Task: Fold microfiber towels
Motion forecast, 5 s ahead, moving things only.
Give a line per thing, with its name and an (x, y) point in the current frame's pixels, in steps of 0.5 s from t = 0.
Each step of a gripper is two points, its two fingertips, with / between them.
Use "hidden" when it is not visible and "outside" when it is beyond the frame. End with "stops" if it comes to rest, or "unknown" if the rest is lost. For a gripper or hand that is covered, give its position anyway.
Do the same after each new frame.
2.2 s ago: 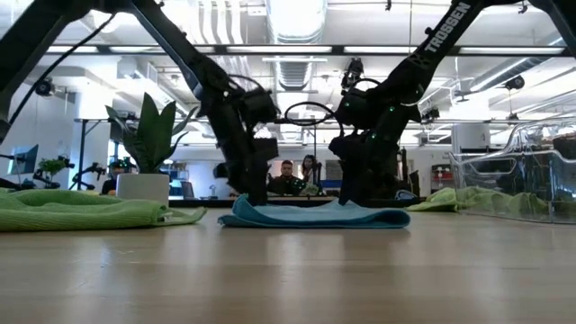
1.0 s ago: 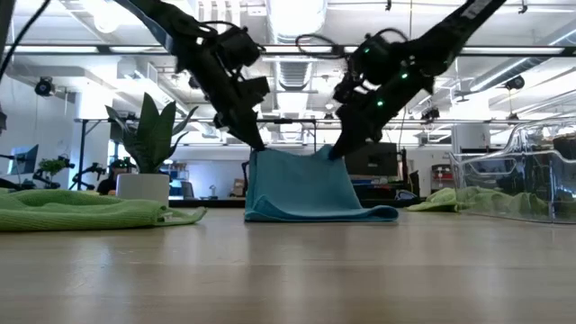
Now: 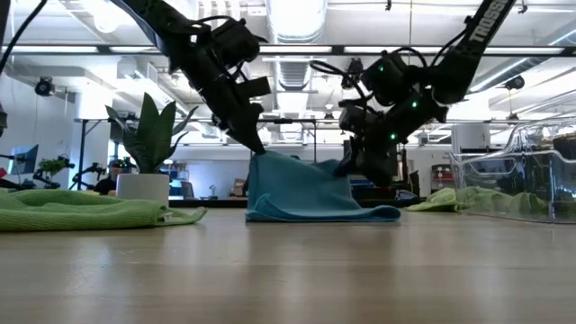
blue microfiber towel: (308, 191) (312, 191) (317, 193) (319, 198) (320, 204) (324, 209) (331, 212) (322, 212) (312, 213) stops
robot's left gripper: (264, 154)/(264, 154) (266, 158)/(266, 158) (264, 168)/(264, 168) (262, 182)/(262, 182) (263, 176)/(262, 176) (297, 154)/(296, 150) (284, 231)/(284, 232) (293, 169)/(293, 166) (270, 217)/(268, 215) (292, 163)/(294, 163) (267, 218)/(268, 220)
robot's right gripper: (335, 174)/(335, 174) (352, 169)/(352, 169) (366, 180)/(366, 179) (378, 187)/(378, 186) (395, 197)/(386, 191) (350, 169)/(346, 163) (387, 209)/(377, 201) (357, 193)/(354, 188) (364, 210)/(355, 201) (325, 161)/(322, 158) (352, 219)/(349, 214)

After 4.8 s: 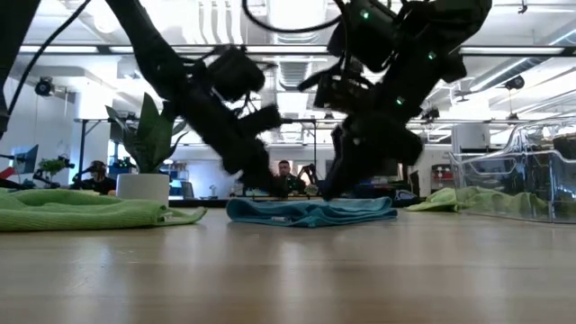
blue microfiber towel: (311, 212) (314, 212) (315, 212) (316, 212) (316, 212) (316, 212) (316, 212) (316, 212) (314, 212) (311, 200) (316, 174)
robot's left gripper: (284, 202)/(284, 205) (270, 195)/(273, 192) (252, 180)/(260, 177) (255, 216)/(266, 216) (241, 171)/(249, 169) (194, 162)/(202, 155) (180, 177)/(185, 170) (171, 188)/(176, 181) (171, 189)/(175, 182) stops
robot's right gripper: (327, 199)/(324, 196) (356, 210)/(352, 205) (329, 162)/(333, 163) (324, 179)/(332, 181) (301, 157)/(317, 158) (284, 175)/(313, 166) (263, 160)/(305, 157) (271, 200)/(312, 197) (273, 228)/(315, 228) (292, 233)/(305, 232) (304, 184)/(305, 184)

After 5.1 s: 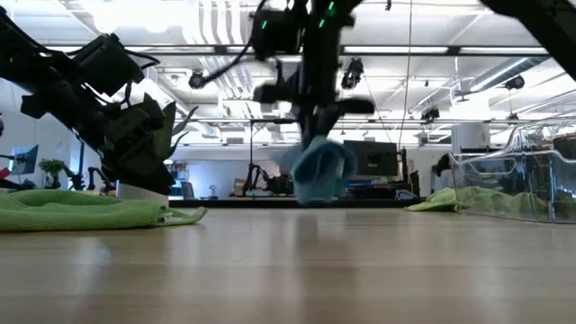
blue microfiber towel: (317, 169) (407, 79) (527, 95) (541, 152) (530, 181) (524, 194) (468, 144) (395, 106) (311, 114) (303, 107) (301, 105)
robot's left gripper: (169, 192)/(173, 185) (171, 189)/(176, 182) (179, 182)/(184, 172) (179, 181)/(185, 171) (178, 183)/(183, 172) (178, 183)/(183, 172) (192, 166)/(196, 153) (237, 112)/(240, 86) (284, 102)/(285, 74) (279, 92)/(280, 66) (283, 75)/(283, 67)
robot's right gripper: (313, 157)/(314, 157) (396, 71)/(397, 71) (522, 87)/(522, 87) (574, 135)/(574, 135) (522, 174)/(523, 174) (515, 200)/(516, 200) (484, 127)/(485, 128) (377, 83)/(377, 83) (301, 90)/(301, 90) (294, 82)/(294, 83) (291, 79)/(291, 79)

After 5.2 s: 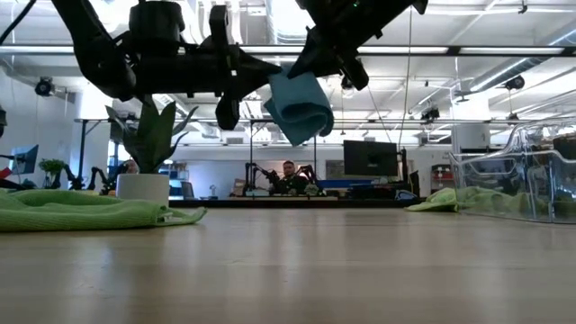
blue microfiber towel: (300, 104) (266, 117) (232, 129) (207, 154) (215, 152) (217, 150) (255, 148) (275, 126) (281, 129) (277, 162) (275, 181)
robot's left gripper: (284, 74)/(284, 73) (236, 90)/(236, 90) (207, 60)/(207, 60) (210, 96)/(210, 96) (216, 85)/(216, 85) (219, 82)/(219, 82) (244, 100)/(243, 100) (244, 132)/(240, 129) (237, 128)/(237, 128) (238, 140)/(238, 140) (238, 171)/(238, 171)
robot's right gripper: (291, 80)/(292, 81) (308, 58)/(312, 62) (263, 21)/(260, 30) (251, 55)/(245, 74) (242, 76)/(232, 92) (243, 91)/(239, 99) (289, 100)/(289, 100) (297, 73)/(297, 73) (312, 79)/(312, 79) (307, 131)/(307, 131) (313, 174)/(313, 174)

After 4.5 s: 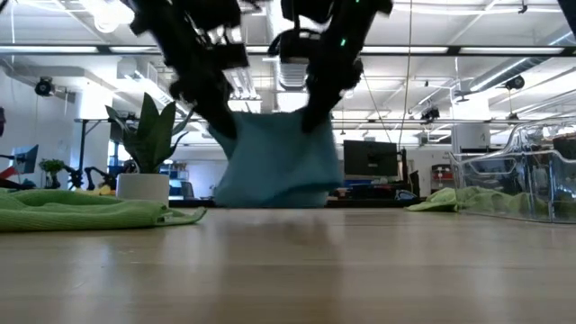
blue microfiber towel: (277, 162) (275, 181) (271, 199) (290, 208) (324, 212) (358, 217) (358, 217) (358, 217) (358, 217) (358, 217) (375, 210)
clear plastic bin: (527, 173) (527, 173) (527, 173) (527, 173) (527, 173) (527, 173) (522, 174) (517, 176) stops
robot's left gripper: (238, 140)/(238, 140) (238, 171)/(238, 171) (206, 202)/(202, 200) (207, 158)/(207, 144) (214, 205)/(216, 209) (268, 152)/(271, 153) (272, 212)/(272, 221) (272, 210)/(272, 220) (273, 209)/(272, 219) (273, 209)/(272, 218) (272, 166)/(273, 170)
robot's right gripper: (307, 131)/(307, 131) (313, 174)/(313, 174) (333, 187)/(332, 186) (327, 140)/(331, 149) (365, 236)/(378, 231) (395, 160)/(419, 165) (411, 177)/(448, 187) (395, 162)/(430, 172) (387, 182)/(411, 185) (411, 215)/(432, 214) (414, 222)/(424, 222)

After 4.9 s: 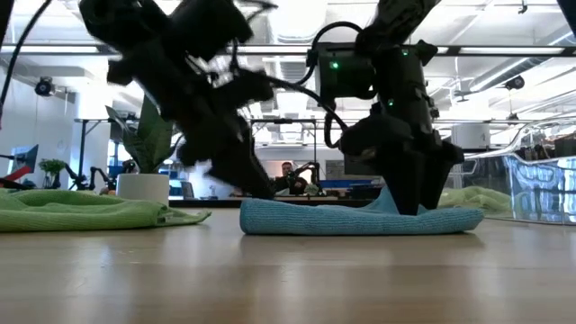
blue microfiber towel: (359, 217) (440, 181) (486, 160) (508, 150) (504, 144) (569, 157) (536, 108) (517, 117) (515, 146) (515, 149) (428, 161)
clear plastic bin: (513, 177) (513, 177) (513, 177) (513, 177) (513, 177) (513, 177) (513, 177) (513, 177) (513, 175) (510, 175) (446, 173)
yellow microfiber towel: hidden hidden hidden hidden hidden hidden hidden hidden hidden (565, 220) (549, 224)
robot's left gripper: (274, 188)/(275, 195) (248, 116)/(246, 119) (248, 120)/(245, 125) (261, 93)/(252, 96) (276, 46)/(258, 38) (256, 8)/outside (262, 3)/outside (259, 11)/outside (258, 15)/(248, 4) (255, 19)/(245, 9) (252, 18)/(242, 8)
robot's right gripper: (413, 223)/(428, 222) (436, 162)/(436, 162) outside outside (536, 61)/(536, 61) outside (564, 52)/(563, 52) (507, 104)/(506, 105) (486, 171)/(485, 171) (484, 154)/(484, 154) (413, 180)/(412, 180)

